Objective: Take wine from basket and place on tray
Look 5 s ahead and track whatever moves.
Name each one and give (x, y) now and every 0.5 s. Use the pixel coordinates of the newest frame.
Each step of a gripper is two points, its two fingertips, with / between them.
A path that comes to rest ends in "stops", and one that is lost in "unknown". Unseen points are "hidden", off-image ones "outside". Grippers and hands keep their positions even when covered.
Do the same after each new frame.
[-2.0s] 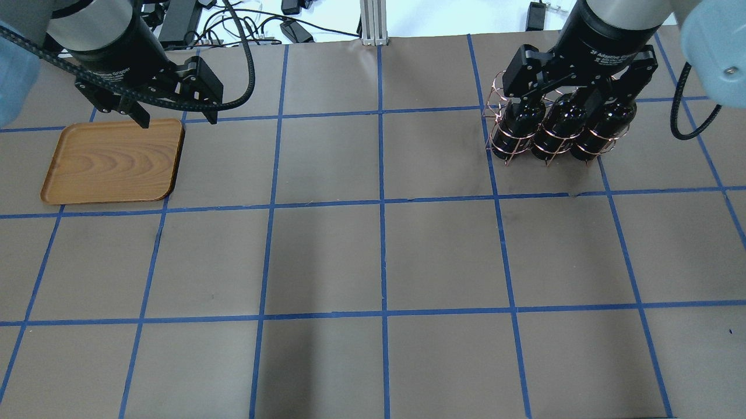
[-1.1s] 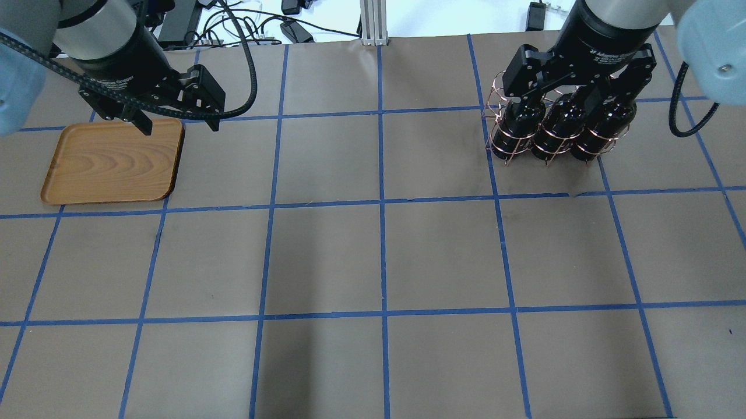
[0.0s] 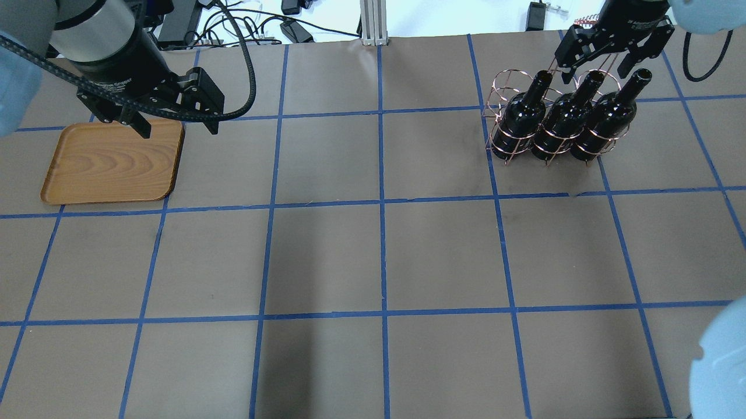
dark wine bottle: (567, 120) (567, 120) (567, 120) (572, 109) (592, 106) (553, 125) (453, 166) (375, 196) (328, 214) (309, 223) hidden
robot's left gripper: (150, 132)/(213, 128) (150, 133)/(213, 129) (150, 133)/(213, 129) (150, 133)/(212, 129) (150, 132)/(212, 128) (141, 129)/(203, 124) (136, 128)/(198, 122) (118, 128)/(180, 124) (102, 128)/(164, 123) stops
robot's right gripper: (571, 75)/(625, 70) (568, 80)/(620, 75) (575, 83)/(606, 80) (591, 67)/(610, 65) (626, 32)/(649, 30) (591, 82)/(615, 83) (455, 127)/(476, 130) (359, 160)/(378, 165) (315, 179)/(334, 185) (293, 194)/(311, 201) (284, 201)/(302, 208)

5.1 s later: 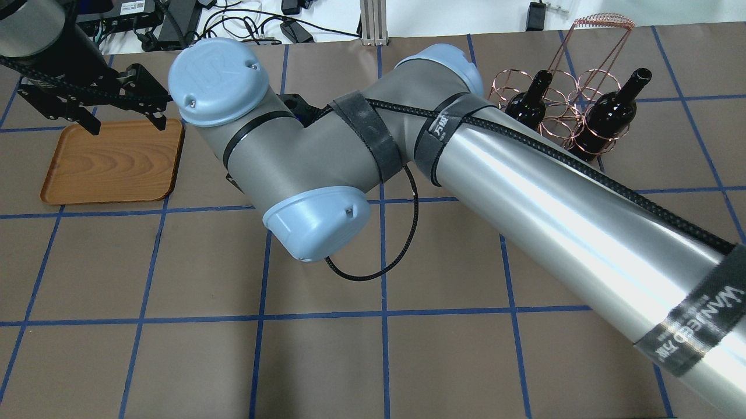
robot's left gripper: (99, 129)/(160, 124) (99, 129)/(161, 124) (106, 129)/(167, 125) (159, 136)/(218, 135) (224, 163)/(282, 162) (247, 183)/(302, 182) (255, 190)/(307, 190) (261, 192)/(306, 192) (268, 195)/(302, 195) (284, 193)/(287, 193) (283, 188)/(287, 188)
robot's right gripper: (282, 200)/(304, 209) (273, 180)/(326, 196) (342, 159)/(403, 165) (447, 123)/(515, 124) (490, 112)/(561, 108) (493, 112)/(563, 106) (493, 112)/(564, 107) (494, 111)/(565, 105) (514, 95)/(586, 91) stops

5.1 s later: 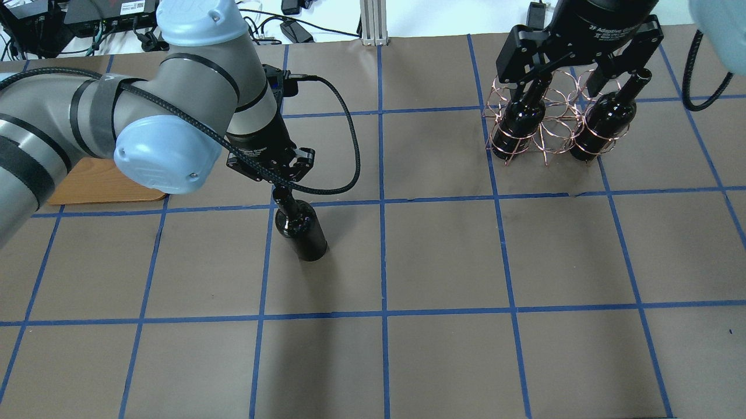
dark wine bottle: (301, 227) (301, 227) (301, 227) (301, 227) (291, 213) (257, 173) (184, 141) (108, 130) (78, 135) (78, 141) (86, 139)
robot's left gripper: (282, 188)/(287, 188) (265, 188)/(303, 188) (258, 195)/(309, 195) (265, 201)/(305, 201) (278, 200)/(296, 200) (246, 150)/(265, 150) (143, 107)/(162, 108) (51, 93)/(70, 95) (21, 100)/(38, 102) (24, 109)/(39, 111) (32, 110)/(47, 112)

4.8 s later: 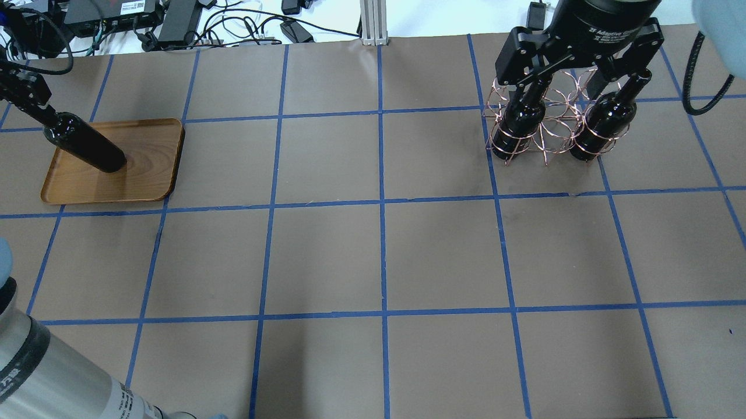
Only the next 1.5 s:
robot's left gripper: (30, 110)/(45, 112) (27, 109)/(49, 111) (1, 98)/(46, 104) (33, 100)/(89, 101)

